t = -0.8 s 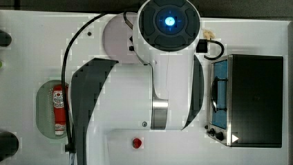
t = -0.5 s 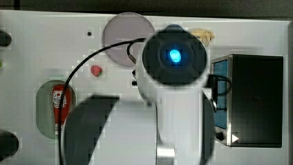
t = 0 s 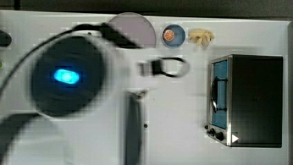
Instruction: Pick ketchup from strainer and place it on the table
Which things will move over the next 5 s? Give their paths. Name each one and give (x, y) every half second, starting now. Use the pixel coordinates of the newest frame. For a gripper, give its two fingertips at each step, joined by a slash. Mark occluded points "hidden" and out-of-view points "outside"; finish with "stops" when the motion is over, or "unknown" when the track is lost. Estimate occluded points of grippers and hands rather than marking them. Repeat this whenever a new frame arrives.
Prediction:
red ketchup bottle: hidden (61, 108) (61, 107) (62, 107) (62, 105) (57, 104) (53, 102) (48, 98) (67, 86) (125, 72) (164, 78)
gripper: (134, 86)/(106, 67) (61, 103)/(33, 99) (37, 114)/(10, 115) (56, 108)/(34, 110) (73, 107)/(54, 108) (66, 104)/(52, 104) (63, 105)/(48, 104) (44, 101)/(26, 98) (68, 85)/(50, 82) (143, 67)/(129, 60) (177, 71)/(163, 64)

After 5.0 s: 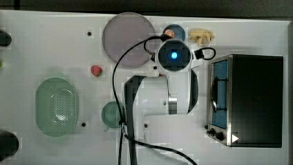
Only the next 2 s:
red ketchup bottle: (167, 78) hidden hidden hidden (146, 97)
gripper: (176, 72)/(163, 65) (162, 96)/(148, 91) (159, 98)/(141, 92) (166, 88)/(146, 79) (168, 69)/(146, 53)

